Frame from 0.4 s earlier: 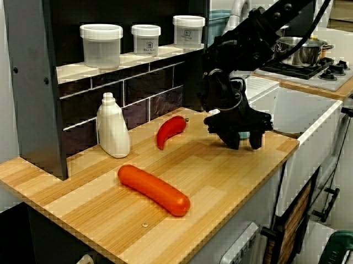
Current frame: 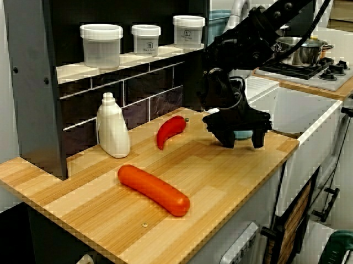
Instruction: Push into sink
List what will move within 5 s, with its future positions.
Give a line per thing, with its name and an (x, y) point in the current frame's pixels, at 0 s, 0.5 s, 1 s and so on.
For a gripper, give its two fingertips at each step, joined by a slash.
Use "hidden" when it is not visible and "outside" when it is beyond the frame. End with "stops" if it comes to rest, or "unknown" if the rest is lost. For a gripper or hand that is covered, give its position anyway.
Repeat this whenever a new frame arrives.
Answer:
black robot gripper: (229, 147)/(259, 147) (228, 141)/(258, 144) (227, 136)/(257, 140) (226, 130)/(256, 137) (216, 119)/(246, 127) (204, 107)/(234, 116) (198, 111)/(225, 120) (201, 139)/(221, 147) (206, 143)/(220, 148) (210, 141)/(219, 144) (217, 138)/(223, 139)

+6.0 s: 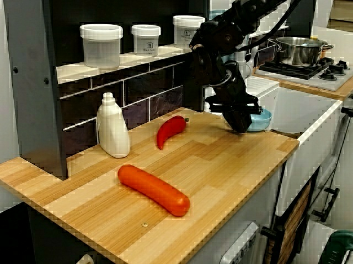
black robot gripper: (238, 131)/(244, 132) (228, 132)/(233, 133) (223, 133)/(228, 133) (226, 134)/(231, 134) (230, 132)/(237, 132) (235, 129)/(244, 129) (239, 127)/(252, 126) (238, 126)/(254, 125) (236, 125)/(256, 125) stops

